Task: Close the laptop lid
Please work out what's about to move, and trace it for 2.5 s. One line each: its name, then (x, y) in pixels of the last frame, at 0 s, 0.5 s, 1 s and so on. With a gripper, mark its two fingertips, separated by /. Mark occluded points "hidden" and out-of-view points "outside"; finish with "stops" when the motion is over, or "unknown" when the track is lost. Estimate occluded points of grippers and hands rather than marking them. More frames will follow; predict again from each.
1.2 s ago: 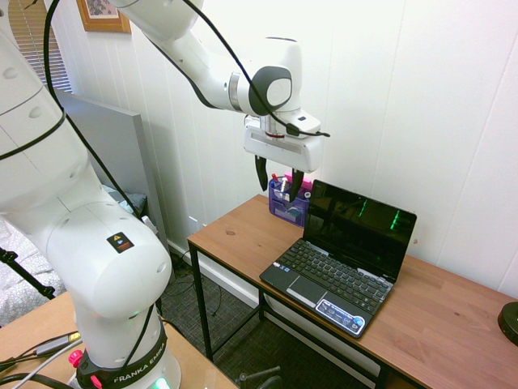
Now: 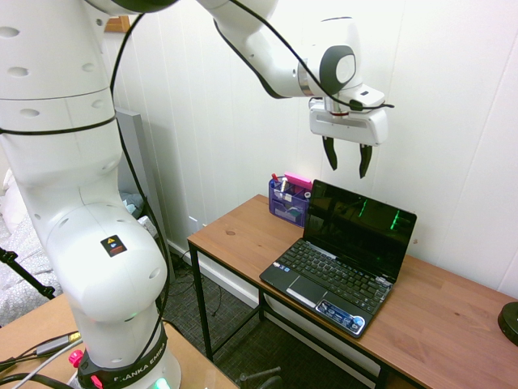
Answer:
black laptop: (341, 258) (341, 258) (341, 258) (341, 258) (339, 259) (328, 281)
robot gripper with black fingers: (334, 170)/(361, 178) (352, 184)/(369, 190) (368, 197)/(375, 200) (367, 204)/(370, 206) (359, 206)/(362, 207) (331, 243)/(334, 245)

